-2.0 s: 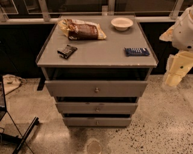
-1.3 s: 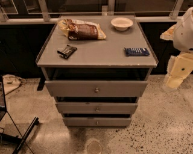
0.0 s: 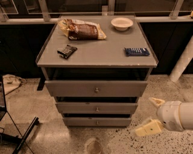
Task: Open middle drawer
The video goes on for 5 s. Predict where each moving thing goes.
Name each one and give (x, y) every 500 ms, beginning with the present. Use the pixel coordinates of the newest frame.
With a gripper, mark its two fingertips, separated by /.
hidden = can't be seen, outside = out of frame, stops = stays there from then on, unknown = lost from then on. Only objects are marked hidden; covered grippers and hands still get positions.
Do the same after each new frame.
robot gripper: (149, 99)/(132, 133) (141, 102)/(129, 121) (135, 109)/(132, 112) (133, 109)/(132, 112) (131, 111)/(130, 113) (128, 112)/(127, 114) (127, 112)/(126, 114) (126, 112)/(125, 114) (120, 108)/(119, 110) (114, 103)/(113, 105) (114, 100)/(113, 101)

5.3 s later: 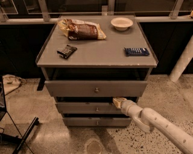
gray wooden drawer with knob: (97, 101) (97, 101) (97, 101) (97, 101) (97, 102) (97, 103) (97, 106) (97, 108) (96, 112) (96, 114) (96, 116)
robot gripper: (114, 97)/(113, 99) (115, 97)/(114, 99) (115, 97)/(114, 99) (115, 98)/(114, 100) (115, 99)/(115, 102) (116, 102)/(115, 104) (119, 106)/(119, 108) (121, 108)/(120, 111) (119, 112)/(118, 115) (120, 116)/(120, 118) (121, 118)/(120, 120)

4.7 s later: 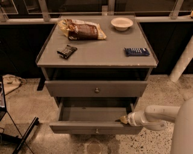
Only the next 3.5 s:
robot gripper: (121, 117)/(120, 119) (121, 119)/(121, 121) (122, 121)/(121, 123) (123, 121)/(123, 123) (125, 116)/(125, 118) (128, 108)/(127, 111) stops

